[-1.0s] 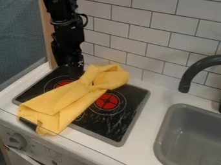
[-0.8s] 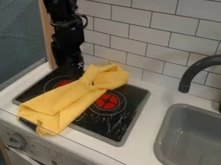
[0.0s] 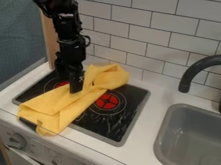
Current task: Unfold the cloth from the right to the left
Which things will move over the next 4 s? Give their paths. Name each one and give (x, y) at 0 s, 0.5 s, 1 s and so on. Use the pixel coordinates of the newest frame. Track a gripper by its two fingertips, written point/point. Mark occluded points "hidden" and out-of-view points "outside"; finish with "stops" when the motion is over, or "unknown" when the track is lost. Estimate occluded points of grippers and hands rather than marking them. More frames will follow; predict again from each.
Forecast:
yellow cloth: (71, 98) (71, 98) (71, 97) (70, 97) (70, 97) (64, 91) (60, 88) (60, 90) (59, 91)
black robot gripper: (61, 79)/(76, 92) (65, 83)/(77, 92) (71, 89)/(75, 91) (65, 86)/(70, 87) (60, 83)/(64, 84) (39, 70)/(43, 72) (30, 64)/(34, 66) (28, 67)/(34, 70) (25, 66)/(36, 74)

